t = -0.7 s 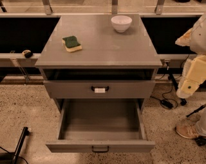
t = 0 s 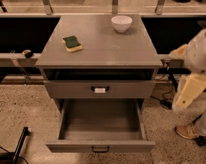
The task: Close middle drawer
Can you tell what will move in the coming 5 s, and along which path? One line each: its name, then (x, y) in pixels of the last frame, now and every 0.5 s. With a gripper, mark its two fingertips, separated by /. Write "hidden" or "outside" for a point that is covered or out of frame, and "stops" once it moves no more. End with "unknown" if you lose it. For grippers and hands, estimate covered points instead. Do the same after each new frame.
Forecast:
robot gripper: (169, 55)/(175, 110) (166, 61)/(173, 115) (160, 73)/(164, 124) (152, 88)/(152, 135) (147, 97)/(145, 142) (138, 107)/(140, 152) (131, 112)/(136, 158) (127, 119)/(134, 160) (124, 139)/(128, 160) (124, 152)/(124, 156) (125, 152)/(125, 154)

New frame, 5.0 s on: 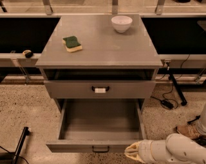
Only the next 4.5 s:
gray drawer with black handle: (100, 127) (100, 127) (100, 127) (100, 126) (101, 123) (101, 120) (101, 115) (101, 110) (101, 108) (100, 107)
robot gripper: (125, 152)/(125, 154) (126, 151)/(126, 153) (124, 150)/(124, 152) (122, 149)/(122, 151) (119, 144)/(119, 146) (116, 139)/(116, 141) (116, 131)/(116, 133) (115, 123)/(114, 125) (114, 118)/(114, 120) (114, 116)/(113, 118)

